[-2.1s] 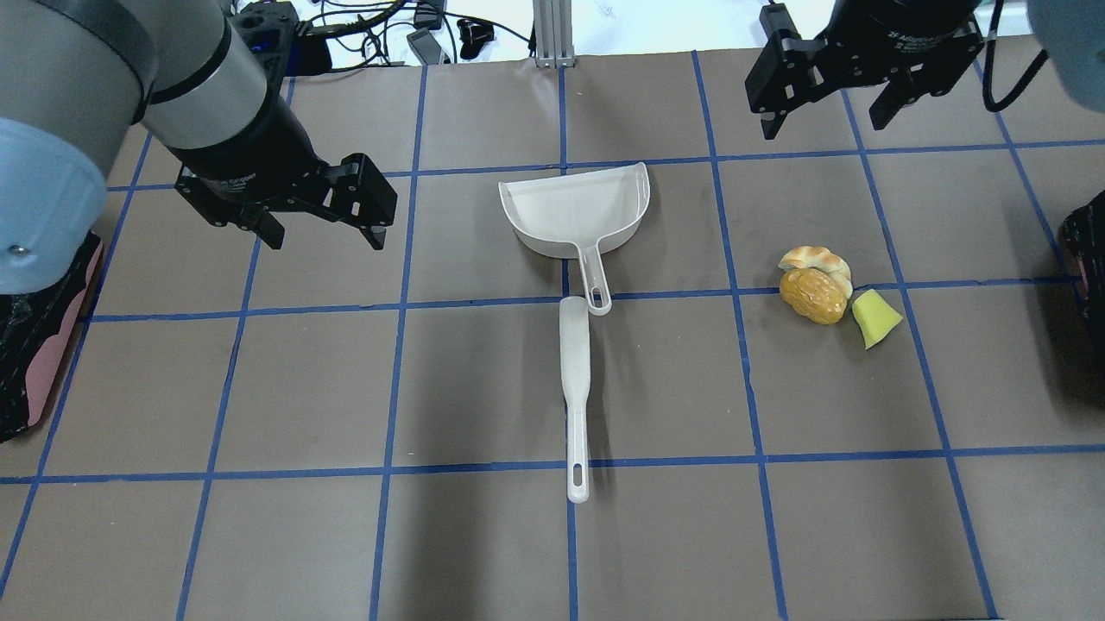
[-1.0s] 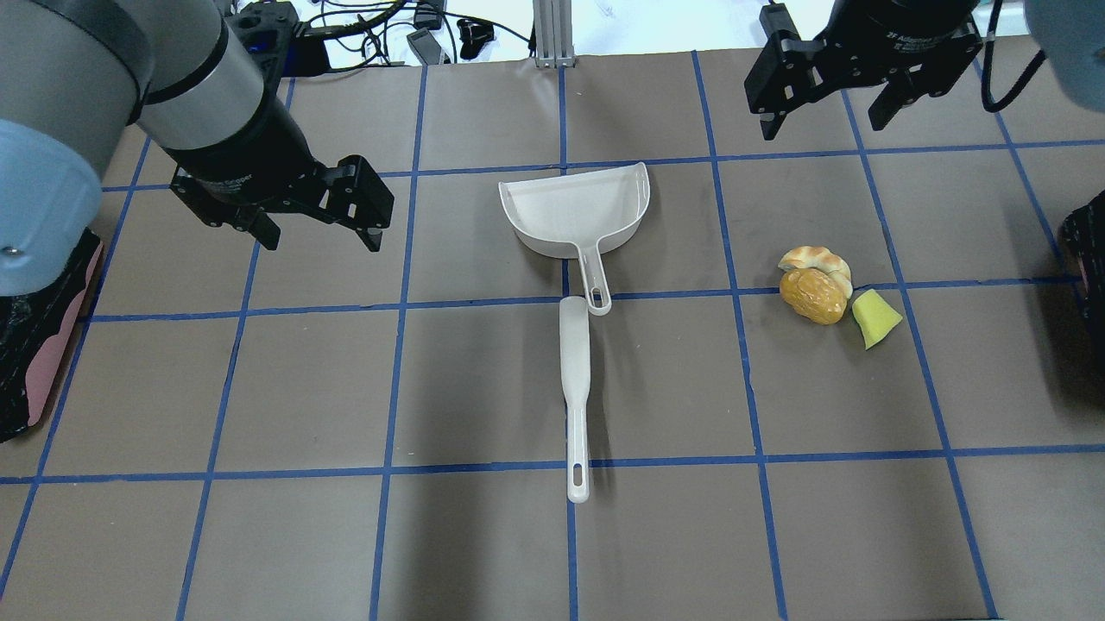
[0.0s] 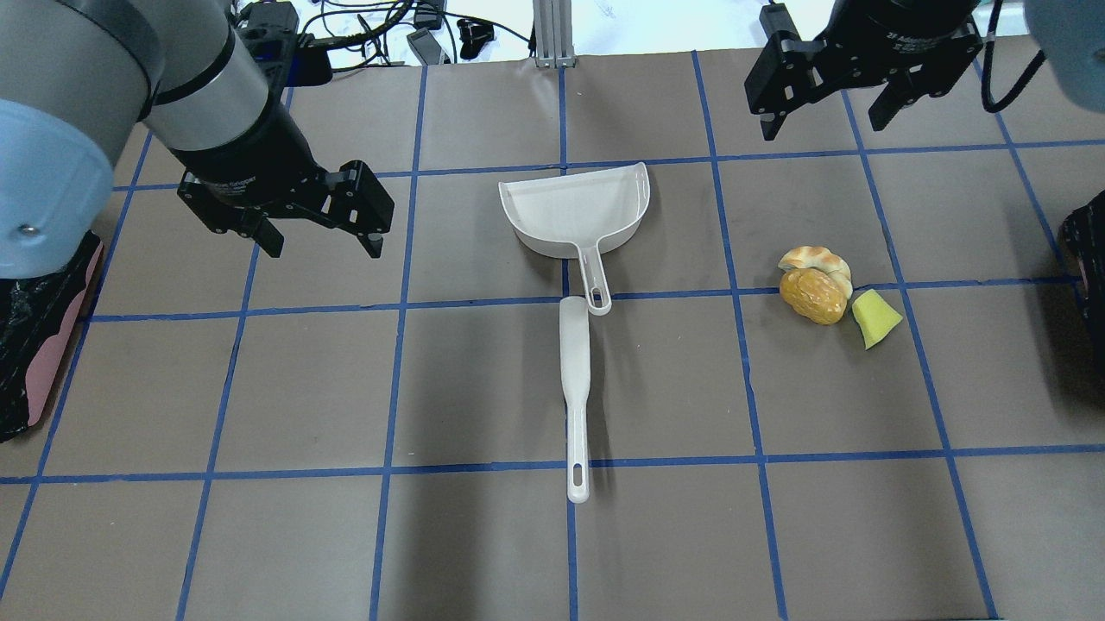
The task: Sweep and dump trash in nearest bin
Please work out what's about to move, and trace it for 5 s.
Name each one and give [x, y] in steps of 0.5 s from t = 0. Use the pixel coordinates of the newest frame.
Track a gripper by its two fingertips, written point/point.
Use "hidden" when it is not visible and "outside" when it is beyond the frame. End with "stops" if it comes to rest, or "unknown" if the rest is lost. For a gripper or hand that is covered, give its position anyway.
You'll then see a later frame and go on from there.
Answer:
white brush: [575, 395] [575, 395] [575, 395] [575, 395] [575, 395] [575, 395] [576, 395] [575, 398] [566, 404] [543, 399] [520, 368]
robot's left gripper: [284, 251]/[376, 251] [335, 279]/[423, 276] [445, 343]/[529, 342] [514, 418]/[592, 425] [538, 450]/[612, 462] [546, 462]/[617, 475] [554, 466]/[612, 478] [572, 472]/[593, 476] [548, 488]/[570, 492] [510, 483]/[532, 486] [482, 442]/[505, 445]
robot's right gripper: [768, 134]/[867, 126] [768, 133]/[867, 125] [769, 133]/[868, 125] [769, 136]/[867, 129] [732, 161]/[815, 160] [652, 226]/[718, 233] [563, 282]/[630, 280] [557, 303]/[619, 298] [571, 314]/[614, 311] [595, 307]/[601, 307] [596, 308]/[609, 306]

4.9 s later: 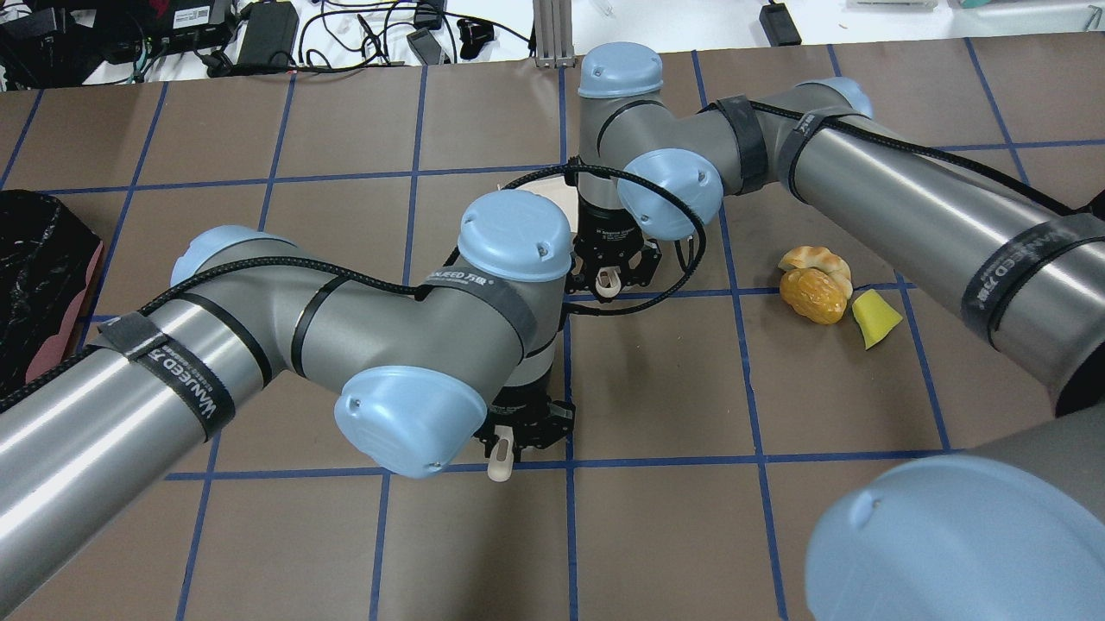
white brush: [528, 369] [497, 364] [439, 341] [386, 308] [361, 276] [367, 258] [381, 244] [422, 239] [490, 225] [608, 237] [683, 254]
white dustpan: [577, 214] [578, 219] [578, 219] [579, 219] [584, 219] [624, 219] [730, 236] [912, 291] [1013, 308] [1011, 307] [1003, 308]
robot's left gripper: [491, 452]/[514, 455] [460, 444]/[483, 449] [408, 425]/[432, 428] [353, 388]/[378, 388] [354, 361]/[378, 357] [360, 345]/[383, 340] [373, 323]/[396, 319] [415, 317]/[437, 314] [490, 299]/[512, 297] [595, 308]/[617, 307] [693, 335]/[714, 333]
robot's right gripper: [600, 307]/[607, 306] [577, 308]/[626, 304] [580, 305]/[621, 302] [584, 302]/[614, 299] [590, 299]/[613, 297] [633, 285]/[656, 281] [837, 289]/[855, 273] [1099, 299]/[1099, 278] outside outside outside

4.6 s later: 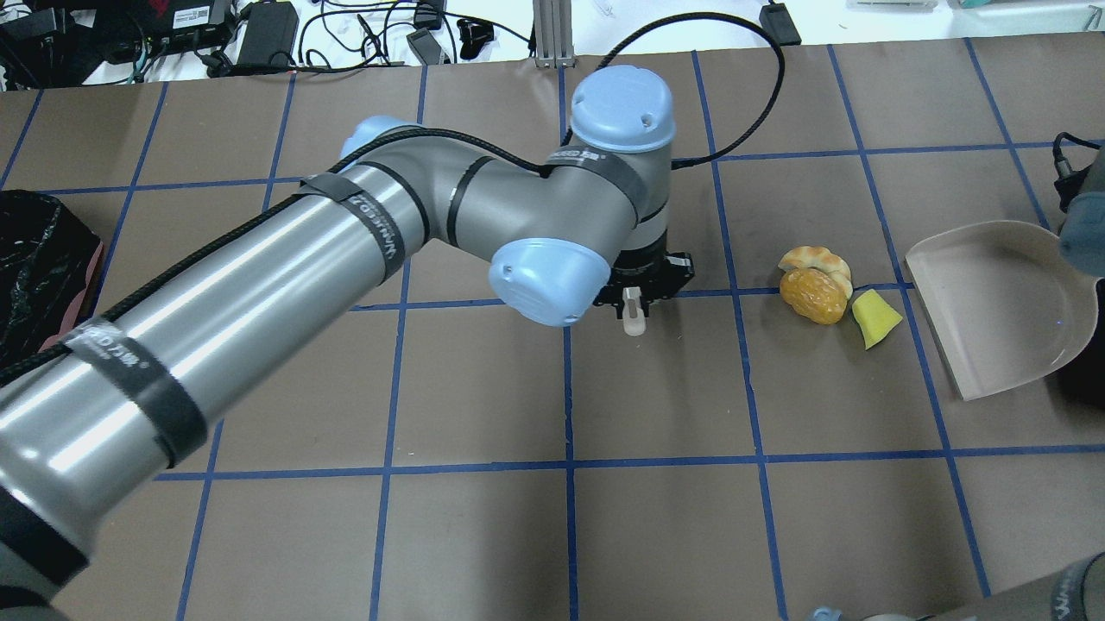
white brush: [628, 240] [694, 256] [760, 273] [792, 283] [785, 289] [786, 299] [830, 313] [928, 356] [968, 373] [932, 364] [833, 300]
white dustpan: [1010, 307] [1002, 308] [993, 310] [985, 317] stops
pale croissant: [818, 264] hidden hidden hidden hidden hidden hidden [893, 272] [920, 271] stops
robot's left gripper: [615, 312]/[636, 310] [706, 341]/[727, 338] [768, 356]/[789, 352] [787, 359]/[807, 355] [776, 365]/[797, 361] [779, 369]/[800, 365] [835, 386]/[856, 382] [929, 427]/[952, 422] [973, 445]/[997, 439] [925, 442]/[948, 437] [809, 390]/[830, 388]

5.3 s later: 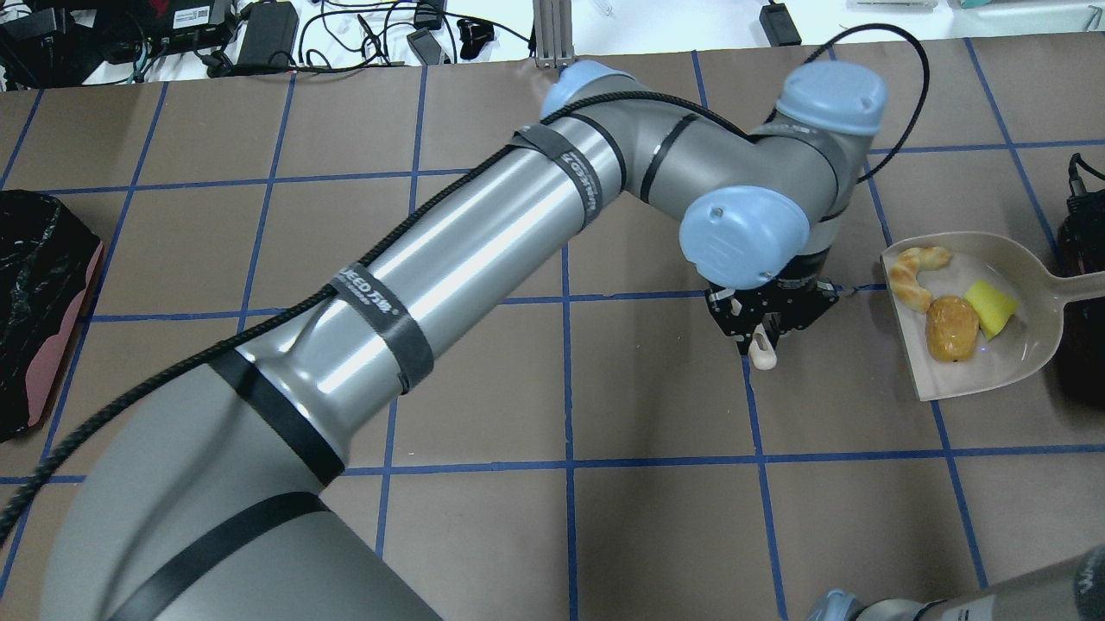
white brush: [772, 259] [677, 260] [583, 262] [543, 287] [557, 337] [569, 377] [569, 387] [566, 394] [565, 400] stops
white dustpan: [981, 312] [1030, 292] [1079, 272] [1103, 262] hidden hidden hidden hidden hidden hidden hidden
robot's left gripper: [743, 352]/[764, 350] [621, 297]/[643, 296] [539, 318]/[562, 317] [515, 393]/[538, 392] [534, 440]/[558, 439] [550, 460]/[572, 462] [541, 465]/[563, 468] [538, 473]/[560, 475] [539, 479]/[561, 481] [540, 480]/[562, 482] [544, 486]/[566, 488]

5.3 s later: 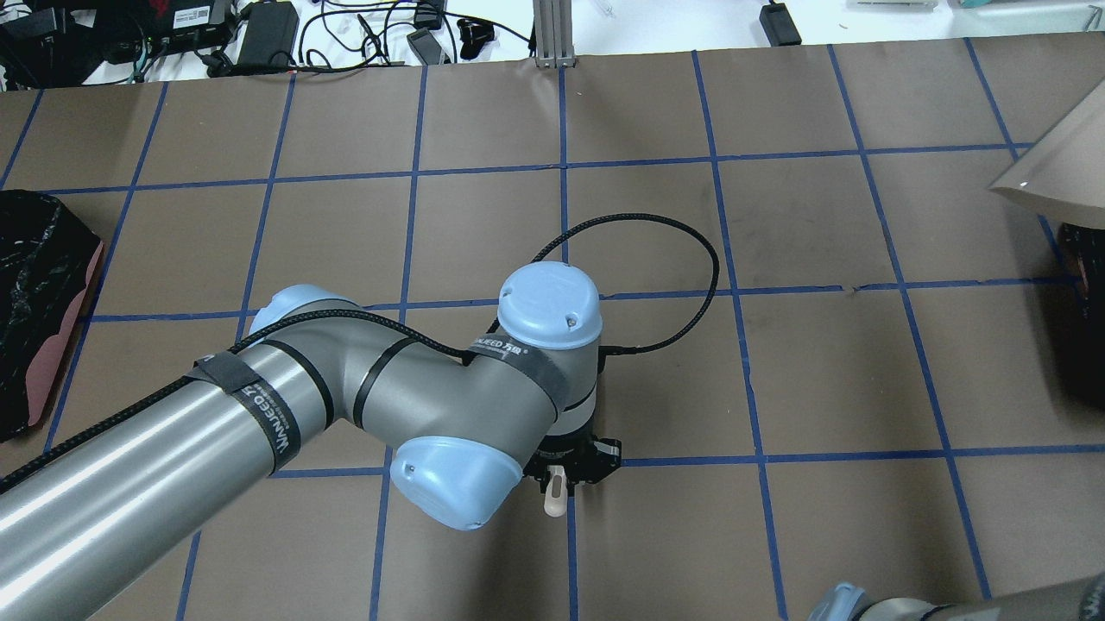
white dustpan: [1095, 164] [990, 126] [840, 125] [763, 134] [695, 155] [611, 192] [596, 202] [581, 212] [570, 219] stops
robot's left gripper: [546, 487]/[568, 489] [546, 480]/[572, 482] [543, 478]/[573, 481] [524, 438]/[579, 442] [454, 345]/[530, 347] [345, 261]/[426, 264] [278, 224]/[364, 226] [275, 229]/[361, 235] [254, 225]/[340, 235] [238, 226]/[322, 237] [242, 228]/[325, 240]
robot's right gripper: outside outside [893, 206]/[923, 202] [807, 212]/[836, 210] [726, 226]/[753, 226] [610, 287]/[634, 285] [575, 308]/[599, 306] [573, 298]/[597, 297] stops

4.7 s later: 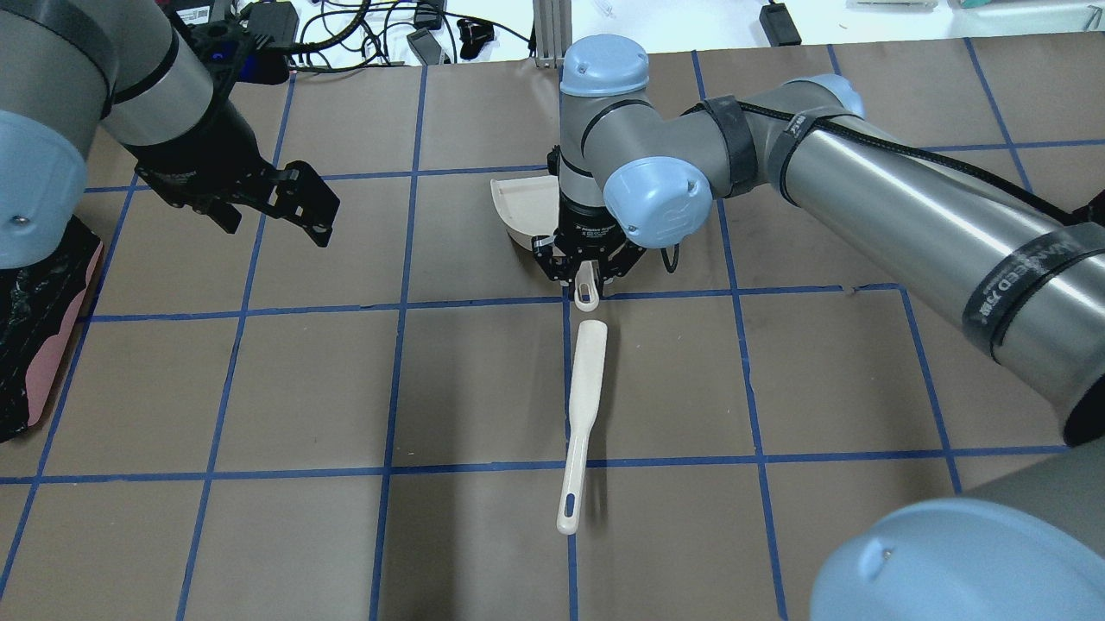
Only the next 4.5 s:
robot's right gripper: [572, 298]/[595, 297] [574, 299]/[597, 298] [563, 289]/[611, 288] [587, 252]/[659, 251] [726, 236]/[822, 227] [793, 246]/[896, 234] [794, 220]/[899, 210] [791, 192]/[896, 184] stops

